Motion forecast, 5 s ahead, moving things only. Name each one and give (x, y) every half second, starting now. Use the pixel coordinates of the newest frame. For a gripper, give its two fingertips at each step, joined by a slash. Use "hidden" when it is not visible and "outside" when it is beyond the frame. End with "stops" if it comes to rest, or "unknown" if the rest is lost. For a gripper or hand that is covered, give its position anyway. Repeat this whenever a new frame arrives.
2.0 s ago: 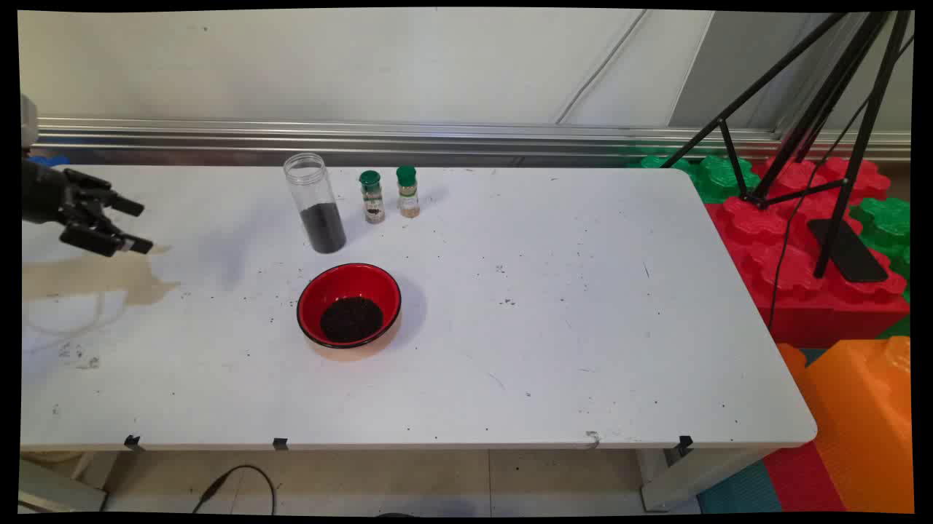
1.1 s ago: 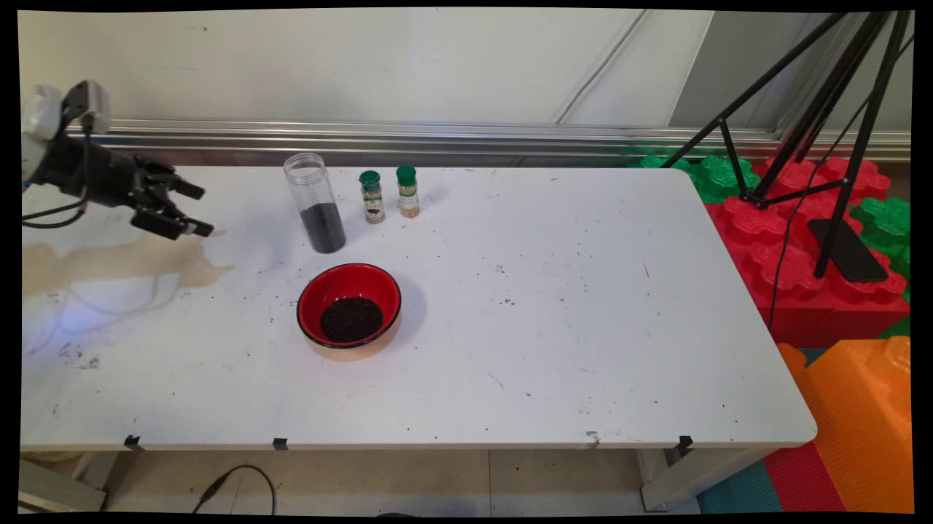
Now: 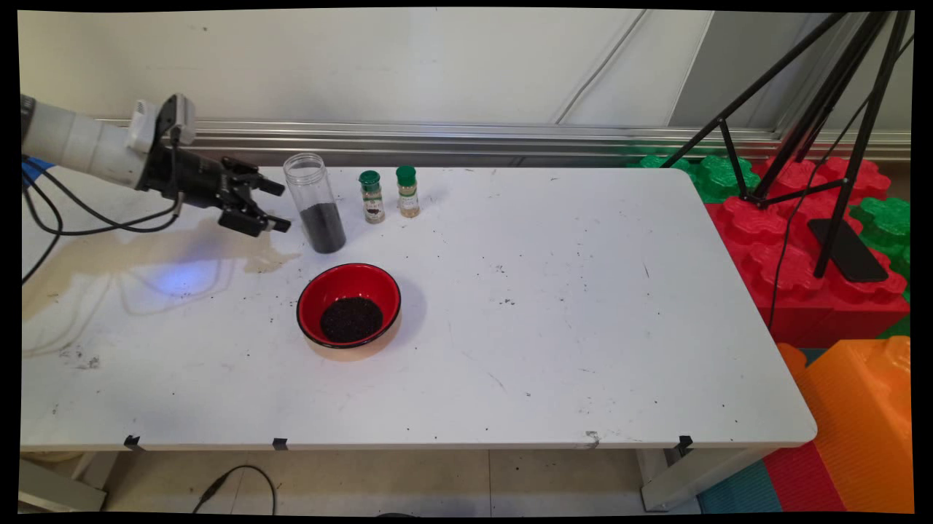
black two-finger gripper: (284, 189)/(290, 226) (312, 193)/(317, 230) (326, 196)/(332, 230) (331, 197)/(337, 231) (333, 199)/(339, 230) (335, 201)/(340, 225) (334, 201)/(340, 221) (333, 194)/(339, 215) (331, 186)/(337, 208) (331, 181)/(337, 206) (334, 179)/(339, 209)

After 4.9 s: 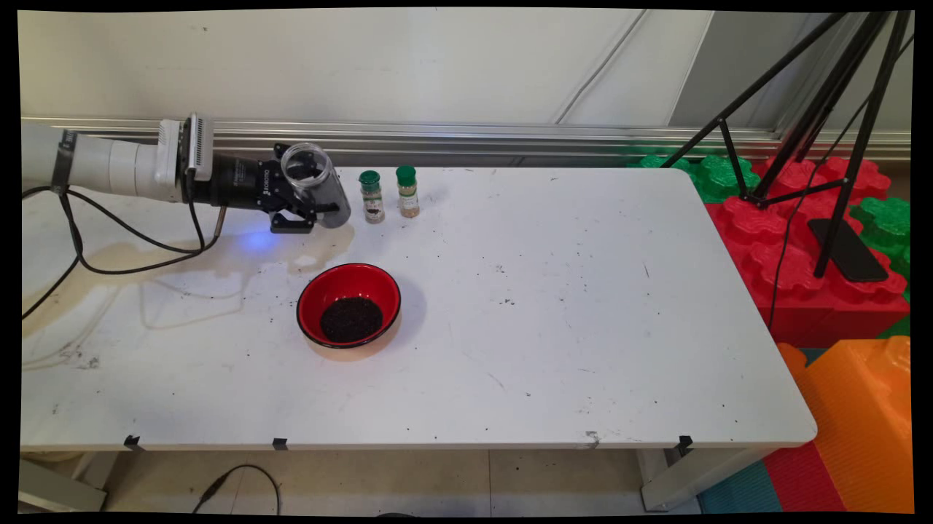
clear jar of black grains: (316, 188) (321, 192) (327, 197) (330, 204) (330, 211) (330, 213) (332, 211) (333, 210) (334, 208) stops
black two-finger gripper: (332, 179)/(338, 207) (339, 179)/(341, 214) (348, 184)/(346, 219) (351, 190)/(348, 225) (353, 192)/(348, 227) (354, 194)/(348, 225) (355, 195)/(349, 222) (356, 195)/(349, 220) (357, 195)/(350, 217) (360, 195)/(352, 214) (364, 196)/(356, 211)

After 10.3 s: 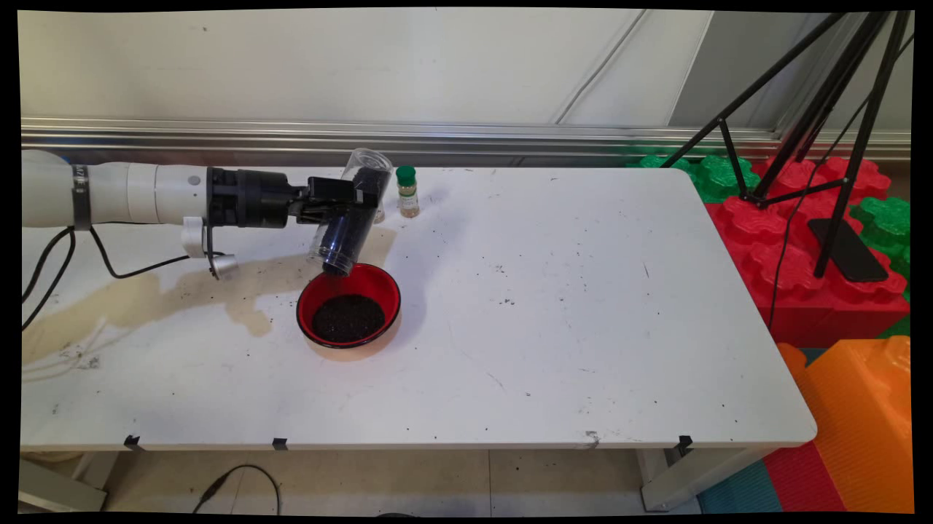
clear jar of black grains: (351, 210) (349, 210) (347, 211) (344, 210) (340, 208) (334, 207) (330, 203) (329, 192) (326, 174) (320, 160) (314, 157)
black two-finger gripper: (376, 207)/(367, 211) (375, 205)/(366, 211) (374, 203)/(365, 211) (370, 199)/(361, 212) (366, 195)/(357, 214) (362, 190)/(353, 217) (356, 184)/(351, 217) (351, 177)/(351, 215) (346, 165)/(348, 201) (339, 156)/(344, 187) (333, 157)/(339, 182)

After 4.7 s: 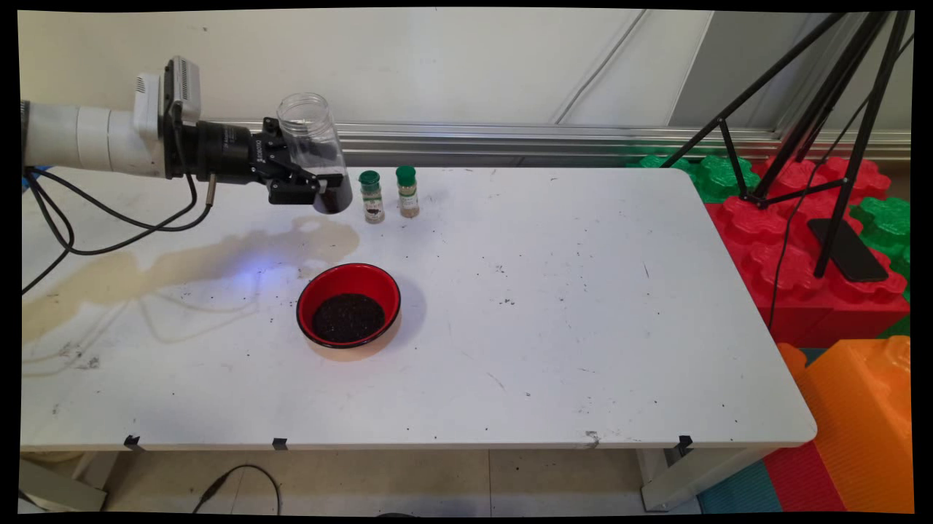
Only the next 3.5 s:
clear jar of black grains: (316, 156) (311, 159) (303, 166) (296, 170) (290, 176) (285, 186) (282, 199) (279, 206)
black two-finger gripper: (335, 154)/(341, 180) (330, 159)/(336, 184) (321, 164)/(327, 188) (314, 167)/(320, 192) (307, 173)/(313, 197) (302, 182)/(307, 206) (298, 196)/(302, 219) (295, 201)/(301, 230)

